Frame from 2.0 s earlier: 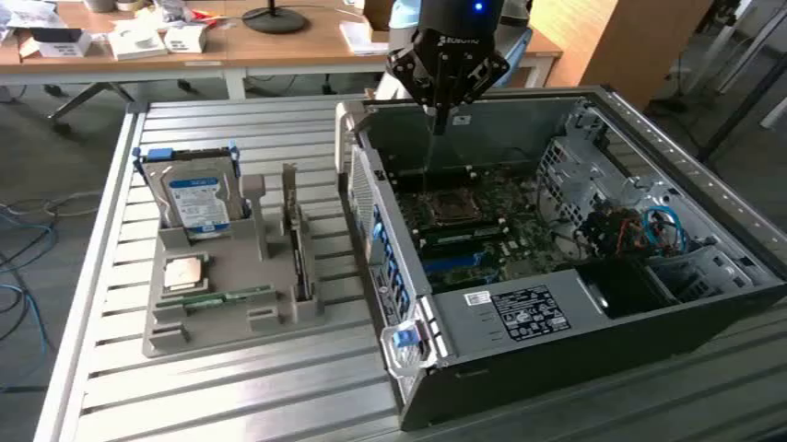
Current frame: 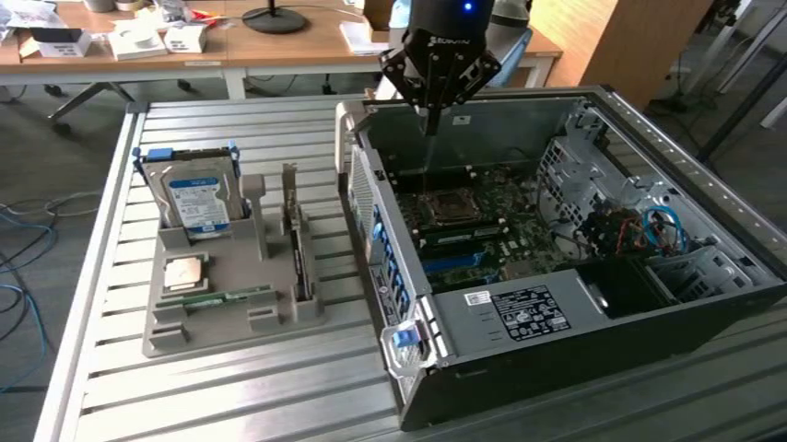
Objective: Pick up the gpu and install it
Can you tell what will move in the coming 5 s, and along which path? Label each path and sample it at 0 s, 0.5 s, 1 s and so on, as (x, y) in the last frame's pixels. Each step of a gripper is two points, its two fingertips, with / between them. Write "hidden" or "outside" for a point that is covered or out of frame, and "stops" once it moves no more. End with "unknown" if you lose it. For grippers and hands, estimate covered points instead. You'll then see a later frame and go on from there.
gripper: (403, 148)/(403, 148) (395, 149)/(394, 149) (386, 149)/(385, 149) (375, 150)/(375, 150) (363, 151)/(362, 151) (354, 152)/(353, 152) (344, 152)/(344, 152) (334, 153)/(333, 153) (322, 154)/(321, 154) (311, 155)/(310, 155) (300, 156)/(299, 156)

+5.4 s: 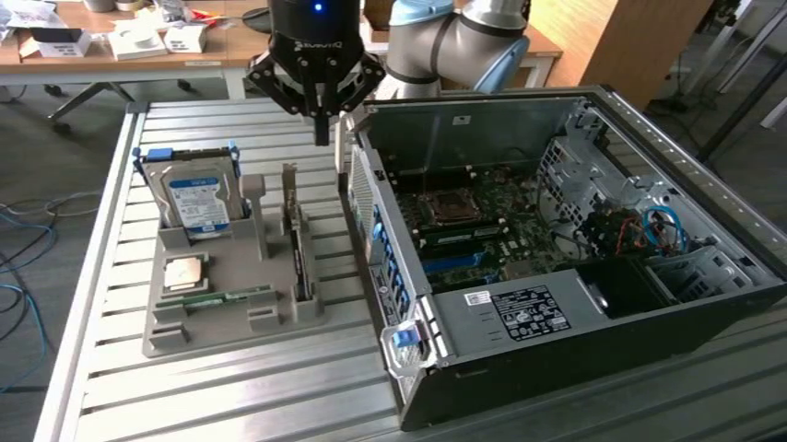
gripper: (292, 156)/(291, 157) (281, 157)/(281, 157) (272, 158)/(272, 158) (268, 158)/(268, 158) (263, 159)/(263, 159) (262, 159)/(262, 159) (262, 159)/(262, 159) (263, 162)/(262, 162) stops

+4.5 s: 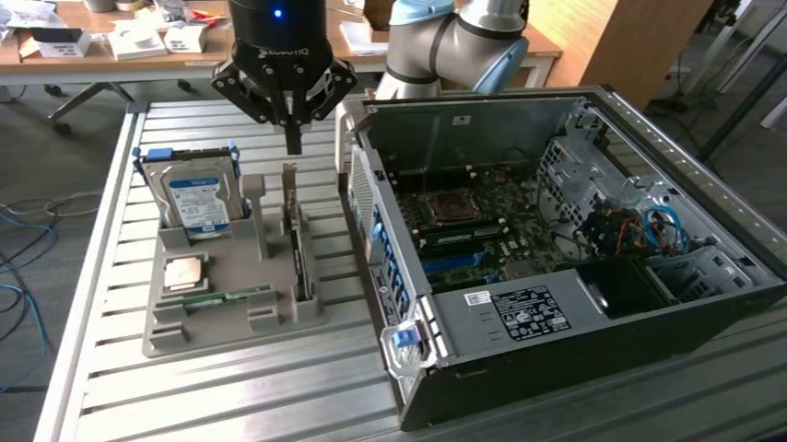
gripper: (263, 166)/(263, 166) (264, 167)/(263, 167) (264, 172)/(264, 172) (260, 173)/(259, 173) (255, 173)/(254, 174) (253, 174)/(252, 174) (253, 174)/(252, 174) (253, 174)/(252, 174) (255, 174)/(250, 174) (267, 173)/(237, 174) (276, 172)/(227, 173)

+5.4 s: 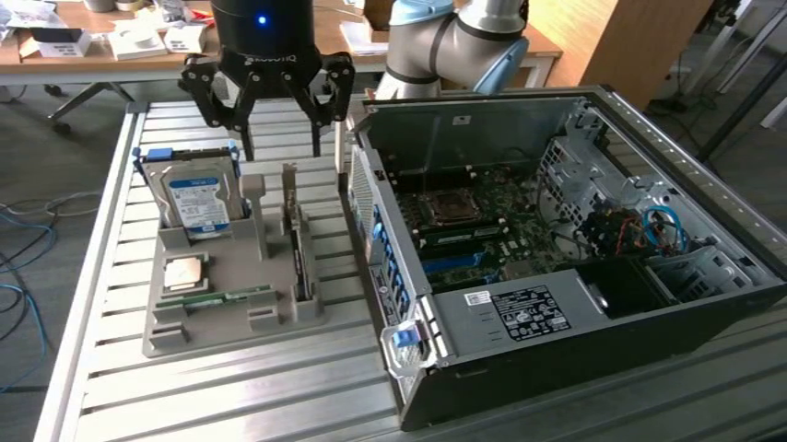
gripper: (283, 170)/(219, 171) (283, 170)/(219, 172) (283, 176)/(221, 178) (283, 182)/(222, 185) (284, 189)/(223, 191) (284, 195)/(224, 197) (284, 199)/(225, 202) (284, 203)/(226, 206) (284, 207)/(226, 210) (284, 212)/(227, 215) (284, 217)/(228, 220)

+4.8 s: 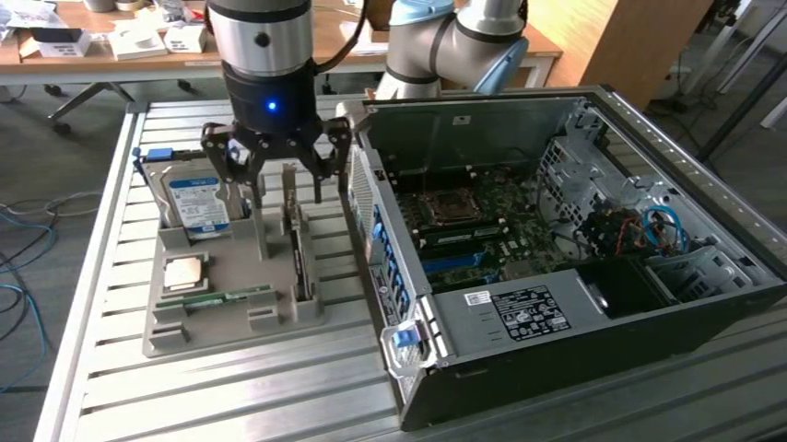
gripper: (284, 215)/(228, 218) (284, 220)/(229, 223) (284, 225)/(230, 228) (285, 228)/(230, 232) (285, 230)/(230, 233) (285, 232)/(231, 236) (285, 237)/(232, 241) (285, 242)/(232, 245) (285, 246)/(233, 250) (284, 250)/(234, 254) (284, 253)/(234, 256)

